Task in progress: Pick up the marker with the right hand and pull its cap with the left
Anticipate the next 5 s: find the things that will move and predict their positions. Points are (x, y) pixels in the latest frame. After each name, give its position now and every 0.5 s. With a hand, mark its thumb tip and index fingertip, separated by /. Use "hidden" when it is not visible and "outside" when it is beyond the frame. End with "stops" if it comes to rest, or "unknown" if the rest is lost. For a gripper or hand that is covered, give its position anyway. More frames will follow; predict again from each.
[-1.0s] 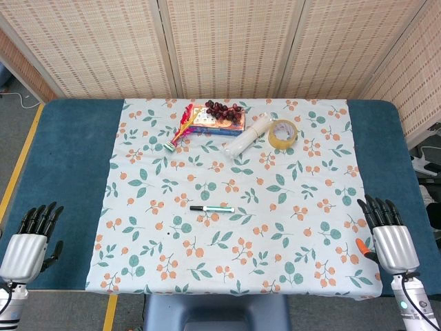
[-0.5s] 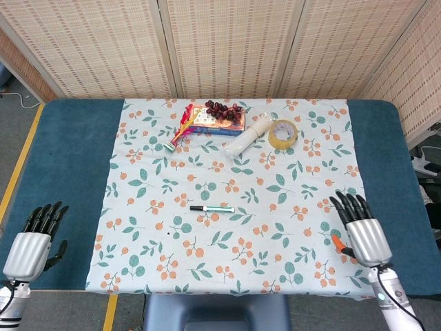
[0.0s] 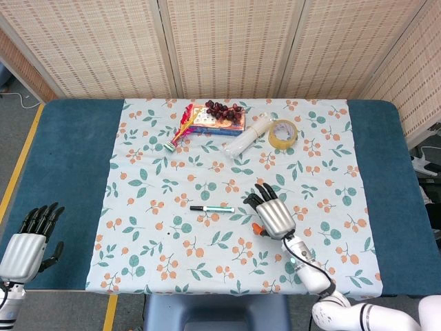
white and green marker: (214, 209) (214, 209) (215, 211) (216, 212) (215, 214) (214, 218) (216, 210) (213, 199) (196, 196) (185, 199) (178, 203)
black marker cap: (196, 208) (196, 208) (197, 211) (199, 212) (198, 214) (197, 219) (201, 207) (199, 193) (183, 188) (172, 191) (165, 194)
left hand: (61, 242)/(64, 208) (61, 242)/(63, 207) (59, 241)/(61, 206) (59, 241)/(61, 205) (56, 241)/(59, 205) (55, 241)/(57, 207) (76, 228)/(82, 208) (108, 204)/(114, 183) (142, 200)/(147, 185) (156, 198)/(160, 181) (162, 201)/(166, 189)
right hand: (253, 224)/(244, 201) (229, 217)/(224, 202) (219, 216)/(216, 205) (216, 214)/(214, 207) (214, 217)/(213, 210) (216, 220)/(213, 212) (220, 213)/(218, 205) (214, 204)/(216, 197) (197, 201)/(199, 194) (187, 205)/(189, 197) (180, 208)/(182, 201)

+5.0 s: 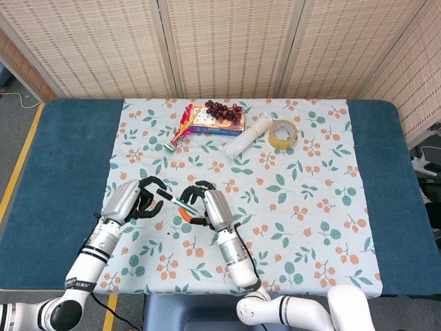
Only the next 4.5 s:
white and green marker: (178, 203) (176, 205) (176, 205) (176, 205) (176, 207) (189, 205) (209, 213) (220, 217) (223, 215) (223, 214)
black marker cap: (165, 194) (162, 195) (160, 197) (161, 198) (161, 197) (150, 189) (148, 206) (157, 216) (163, 213) (163, 213)
left hand: (162, 201)/(166, 189) (165, 201)/(168, 191) (164, 202)/(167, 194) (165, 204)/(167, 197) (165, 204)/(167, 197) (155, 196)/(158, 191) (151, 214)/(153, 208) (155, 226)/(159, 210) (158, 226)/(165, 194) (158, 225)/(167, 191)
right hand: (180, 208)/(182, 201) (176, 209)/(178, 202) (175, 210)/(177, 202) (176, 210)/(178, 203) (176, 211)/(178, 204) (189, 210)/(190, 202) (211, 217)/(210, 209) (224, 219)/(218, 203) (230, 216)/(220, 184) (233, 216)/(223, 181)

